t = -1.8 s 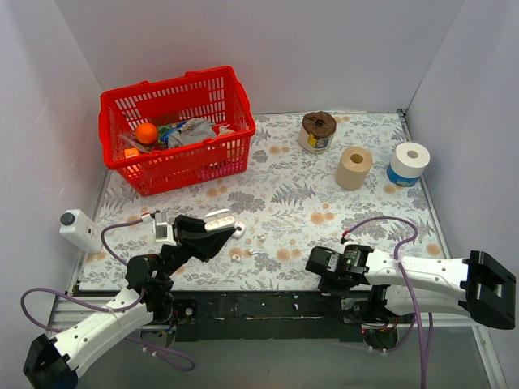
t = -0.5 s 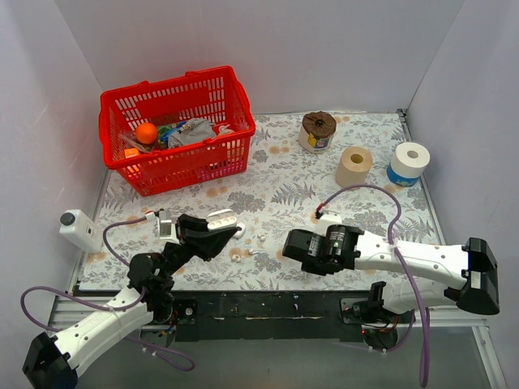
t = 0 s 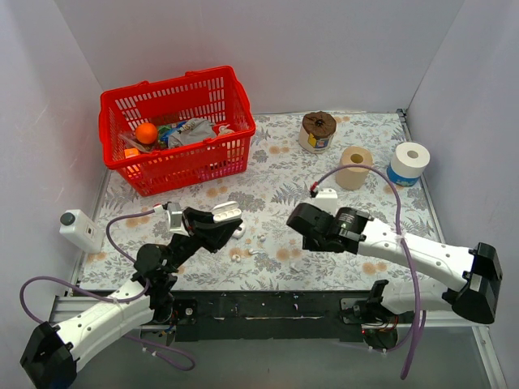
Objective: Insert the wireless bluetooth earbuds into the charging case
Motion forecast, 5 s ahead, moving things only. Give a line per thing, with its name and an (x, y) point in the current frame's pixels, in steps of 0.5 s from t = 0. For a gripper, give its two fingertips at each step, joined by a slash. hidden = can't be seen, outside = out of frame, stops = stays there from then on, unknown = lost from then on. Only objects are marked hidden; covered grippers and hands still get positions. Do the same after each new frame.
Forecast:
white charging case: (226, 212) (226, 213) (225, 215) (228, 214) (227, 215) (227, 215) (227, 215) (228, 213) (239, 197) (255, 177) (259, 171)
white earbud: (294, 267) (294, 267) (294, 267) (294, 267) hidden hidden hidden hidden hidden (278, 169) (276, 166)
robot's left gripper: (238, 213)/(241, 218) (237, 214)/(240, 219) (236, 215)/(239, 220) (238, 215)/(242, 220) (237, 215)/(241, 220) (237, 215)/(241, 220) (237, 216)/(241, 221) (237, 215)/(241, 220) (246, 199)/(250, 205) (266, 176)/(270, 183) (274, 170)/(277, 178)
robot's right gripper: (307, 242)/(317, 242) (283, 253)/(297, 246) (281, 258)/(292, 249) (287, 266)/(297, 256) (289, 270)/(296, 263) (290, 270)/(296, 264) (292, 269)/(295, 265) (287, 249)/(290, 246) (279, 186)/(284, 183) (275, 168)/(280, 165) (269, 167)/(273, 163)

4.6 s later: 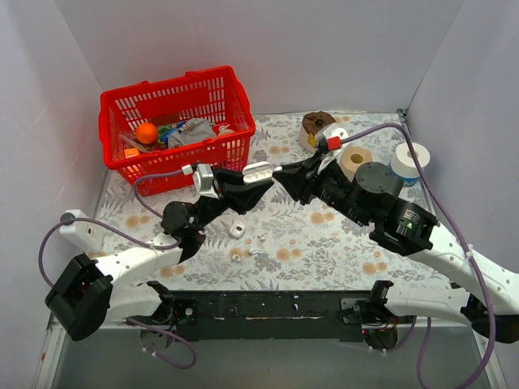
white charging case: (258, 173) (259, 170) (261, 168) (262, 166) (263, 165) (252, 172) (222, 196) (206, 211) (204, 213) stops
white earbud: (278, 169) (275, 165) (272, 162) (274, 160) (277, 157) (301, 154) hidden hidden hidden hidden hidden
robot's left gripper: (269, 173)/(272, 180) (274, 170)/(277, 178) (275, 166)/(278, 175) (275, 166)/(279, 175) (275, 164)/(279, 172) (266, 168)/(270, 176) (225, 196)/(230, 203) (216, 209)/(221, 216) (215, 211)/(220, 218) stops
robot's right gripper: (274, 171)/(279, 167) (269, 165)/(273, 161) (267, 163)/(272, 159) (274, 159)/(279, 155) (274, 159)/(278, 155) (292, 155)/(297, 152) (287, 212)/(292, 210) (274, 235)/(278, 234) (266, 232)/(277, 226) (253, 241)/(260, 235) (262, 228)/(268, 224)

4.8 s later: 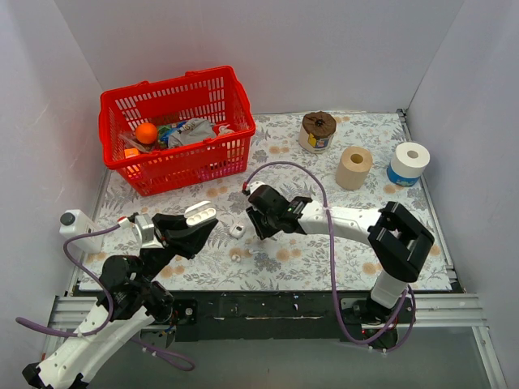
white charging case: (200, 214) (201, 214) (201, 214) (201, 214) (201, 214) (212, 209) (226, 204) (235, 204) (245, 205) (252, 205) (256, 204)
white earbud: hidden hidden hidden hidden (262, 237) (266, 237) (272, 236) hidden hidden hidden hidden
robot's left gripper: (212, 211)/(217, 217) (212, 211)/(217, 218) (213, 211)/(218, 217) (213, 211)/(218, 217) (213, 211)/(218, 217) (213, 211)/(218, 217) (235, 205)/(240, 210) (256, 182)/(259, 188) (264, 205)/(264, 213) (265, 215)/(264, 222) (265, 215)/(264, 222)
robot's right gripper: (258, 232)/(265, 229) (261, 230)/(268, 226) (261, 234)/(267, 229) (258, 236)/(264, 232) (260, 234)/(260, 234) (264, 232)/(264, 232) (273, 186)/(273, 186) (277, 188)/(277, 188) (270, 187)/(270, 187) (254, 197)/(254, 197) (248, 201)/(248, 201)

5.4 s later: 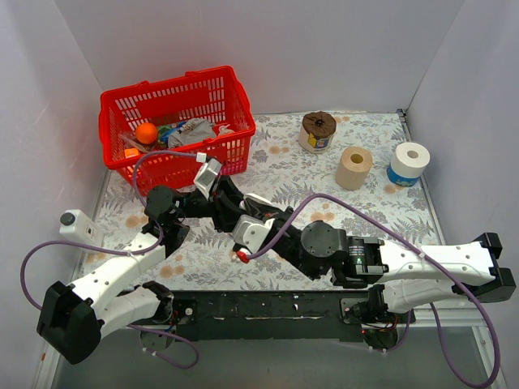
white charging case: (256, 203) (256, 199) (248, 200) (233, 207) (210, 218) (208, 220) stops
robot's left gripper: (265, 214)/(264, 221) (266, 209)/(265, 216) (265, 204)/(265, 211) (239, 208)/(241, 216) (223, 217)/(226, 225) (221, 220)/(224, 228) stops
robot's right gripper: (245, 199)/(245, 199) (246, 202)/(246, 202) (255, 198)/(267, 182) (267, 197)/(277, 188) (245, 252)/(250, 245) (238, 256)/(242, 250) (236, 252)/(240, 246) (234, 254)/(239, 248) (234, 256)/(239, 249) (233, 258)/(236, 254) (235, 258)/(235, 258)

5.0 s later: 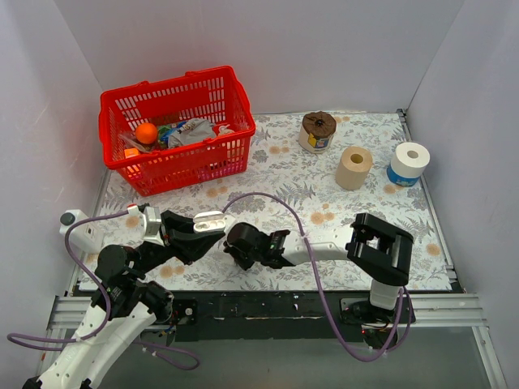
robot's right gripper: (236, 258)/(236, 258) (252, 228)/(252, 228) (242, 258)/(248, 249) (239, 258)/(246, 249) (238, 259)/(245, 250) (238, 260)/(244, 251) (237, 256)/(244, 248) (236, 258)/(243, 249) stops

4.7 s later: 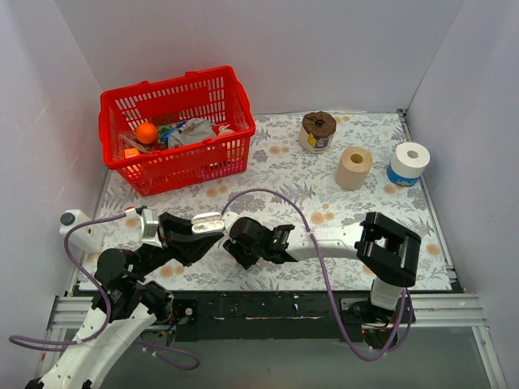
robot's right gripper: (237, 260)/(244, 251) (238, 262)/(244, 254) (237, 267)/(243, 260) (236, 269)/(243, 260) (241, 254)/(249, 245) (240, 261)/(247, 252) (237, 260)/(244, 252) (236, 261)/(244, 252) (233, 266)/(239, 258) (231, 269)/(237, 261) (234, 265)/(235, 263)

